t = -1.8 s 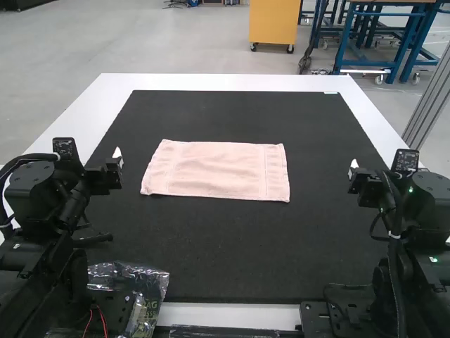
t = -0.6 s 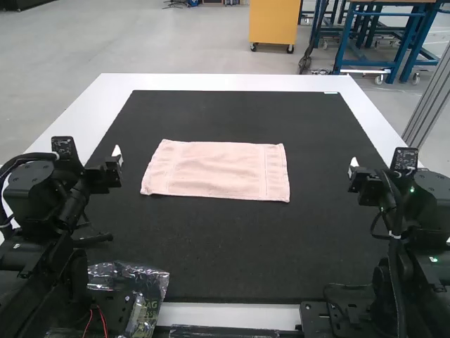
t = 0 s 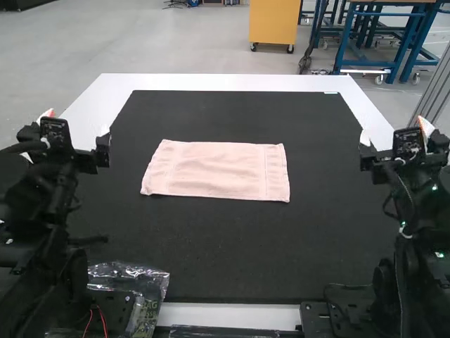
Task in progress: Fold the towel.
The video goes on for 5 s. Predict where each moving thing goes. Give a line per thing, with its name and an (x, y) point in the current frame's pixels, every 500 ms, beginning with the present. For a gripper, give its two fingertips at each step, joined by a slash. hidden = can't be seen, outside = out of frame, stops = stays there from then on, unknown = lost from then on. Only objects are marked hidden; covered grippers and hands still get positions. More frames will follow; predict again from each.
robot's left gripper: (54, 119)/(103, 124) (75, 77)/(116, 79) (113, 141)/(143, 142) (119, 150)/(145, 149) (128, 148)/(153, 148) (140, 144)/(163, 145) (142, 148)/(164, 149) (143, 149)/(164, 151) (158, 150)/(158, 150) (156, 145)/(156, 145) (151, 152)/(151, 152)
robot's right gripper: (369, 135)/(418, 124) (354, 91)/(394, 85) (316, 155)/(344, 157) (291, 161)/(316, 161) (281, 155)/(304, 155) (278, 153)/(300, 153) (272, 154)/(294, 153) (273, 156)/(294, 153) (284, 155)/(284, 155) (285, 148)/(285, 148) (291, 151)/(291, 151)

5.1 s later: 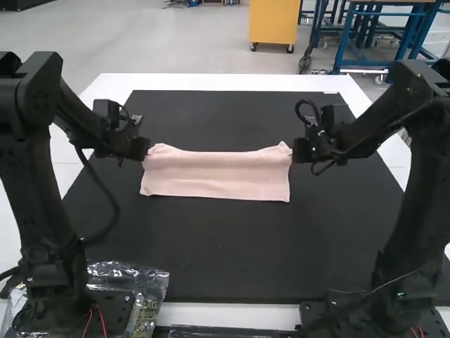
pink towel: (217, 173) (217, 177) (214, 182) (212, 186) (210, 187) (210, 187) (218, 185) (232, 182) (221, 183) (209, 182) (200, 181)
robot's left gripper: (149, 153)/(149, 153) (145, 158)/(145, 158) (135, 169)/(135, 169) (120, 181)/(141, 186) (95, 160)/(124, 162) (93, 157)/(122, 157) (95, 158)/(123, 157) (95, 157)/(123, 156) (95, 157)/(123, 156) (95, 158)/(123, 159) (96, 160)/(124, 161)
robot's right gripper: (291, 152)/(291, 152) (295, 160)/(295, 160) (296, 178)/(296, 178) (286, 189)/(308, 187) (279, 175)/(302, 175) (271, 182)/(294, 181) (277, 185)/(284, 184) (298, 169)/(298, 169) (264, 164)/(264, 164) (223, 170)/(223, 170) (193, 167)/(193, 167)

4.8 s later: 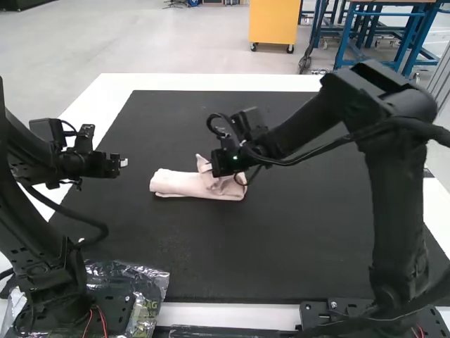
pink towel: (202, 181) (198, 181) (193, 182) (190, 182) (190, 182) (190, 182) (190, 182) (190, 183) (187, 183) stops
robot's right gripper: (204, 169)/(204, 169) (180, 162)/(180, 162) (167, 168)/(171, 167) (136, 155)/(155, 154) (152, 159)/(170, 151) (192, 153)/(192, 153) (198, 153)/(198, 153) (190, 167)/(190, 167) (183, 176)/(183, 176) (174, 180)/(174, 180) (179, 180)/(179, 180)

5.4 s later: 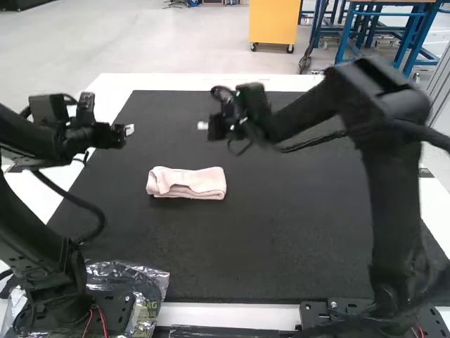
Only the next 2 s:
robot's left gripper: (102, 127)/(130, 128) (108, 89)/(138, 91) (77, 40)/(116, 46) (49, 44)/(98, 56) (40, 60)/(94, 75)
robot's right gripper: (199, 127)/(199, 127) (247, 61)/(265, 61) outside outside (437, 40)/outside

